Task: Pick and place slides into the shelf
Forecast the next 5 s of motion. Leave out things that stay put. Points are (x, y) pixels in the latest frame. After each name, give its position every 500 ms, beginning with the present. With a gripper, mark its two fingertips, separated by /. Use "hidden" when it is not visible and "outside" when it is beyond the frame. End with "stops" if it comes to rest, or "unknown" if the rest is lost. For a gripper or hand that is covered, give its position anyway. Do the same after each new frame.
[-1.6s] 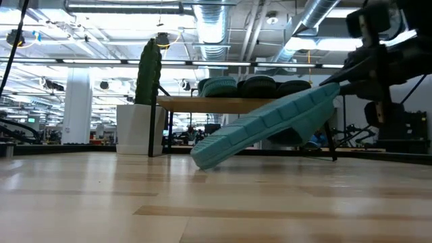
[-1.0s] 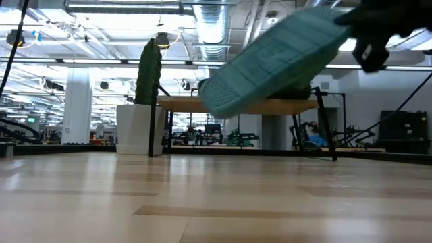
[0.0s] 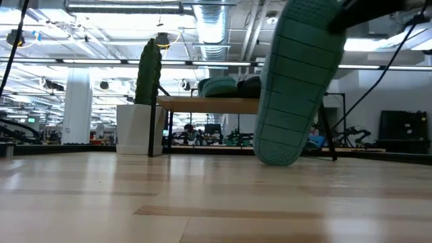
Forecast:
green slide sandal: (299, 76) (286, 58) (273, 51) (283, 86) (340, 103) (361, 153) stops
robot's left gripper: outside outside outside outside outside outside outside (186, 0)/outside outside outside outside
robot's right gripper: (324, 40)/(323, 39) (304, 37)/(303, 36) (300, 24)/(299, 23) (310, 52)/(309, 51) (405, 88)/(391, 89) outside outside (325, 14)/(325, 14) outside outside outside

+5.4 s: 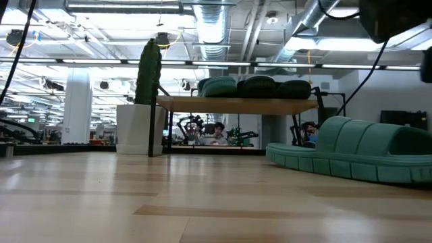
green slide sandal: (361, 153) (361, 153) (361, 153) (360, 153) (359, 153) (358, 153) (357, 153) (357, 153) (357, 153) (344, 151) (344, 151)
robot's right gripper: outside outside (333, 80)/(333, 80) outside outside outside outside outside outside outside outside

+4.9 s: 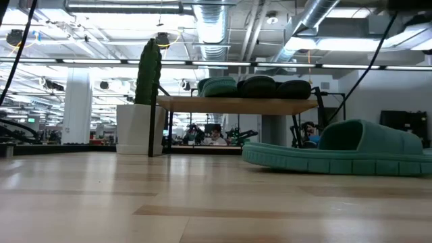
green slide sandal: (344, 151) (344, 151) (344, 151) (344, 151) (344, 151) (344, 151) (344, 151) (344, 151) (344, 150) (341, 150) (331, 150)
robot's left gripper: outside outside outside (209, 84)/(172, 88) (281, 57)/(264, 54) (267, 81)/(246, 78) (238, 110)/(210, 98) (269, 126)/(239, 130) (261, 157)/(232, 162) (244, 176)/(234, 179) (231, 176)/(229, 176)

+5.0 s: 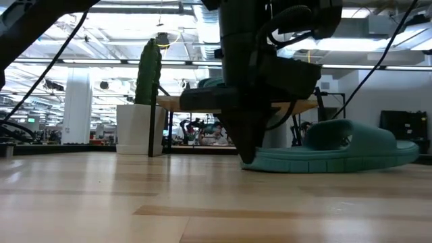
green slide sandal: (331, 150) (294, 148) (275, 103) (257, 57) (254, 17) (247, 0) (192, 0) (191, 3) (188, 13) (183, 43) (175, 60)
robot's left gripper: (231, 176)/(229, 176) (221, 149)/(220, 149) (148, 141)/(147, 141) (187, 17)/(186, 17) outside outside outside outside outside (173, 25)/(173, 25) (166, 43)/(166, 43)

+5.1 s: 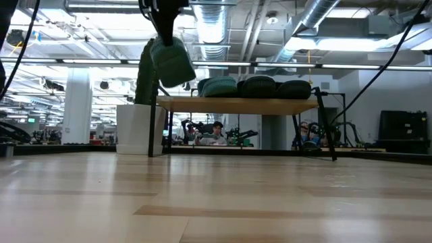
green slide sandal: (173, 62) (179, 64) (184, 67) (182, 73) (179, 79) stops
robot's left gripper: (166, 46)/(166, 46) (172, 50)/(172, 50) (179, 50)/(179, 50) (170, 73)/(170, 73) (173, 76)/(173, 76) (172, 74)/(175, 77) (167, 60)/(171, 65) outside outside outside outside
robot's right gripper: outside outside outside outside outside outside outside outside outside outside (234, 47)/(234, 47)

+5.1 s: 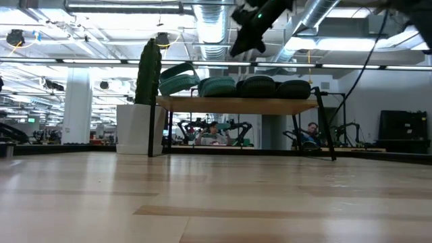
robot's right gripper: (231, 53)/(231, 53) (227, 81)/(227, 81) (224, 80)/(224, 80) (221, 78)/(221, 78) (220, 92)/(220, 92) (227, 95)/(227, 95) (231, 90)/(231, 90) (230, 85)/(230, 85) (226, 82)/(226, 82) (227, 84)/(227, 84) (227, 86)/(227, 86)

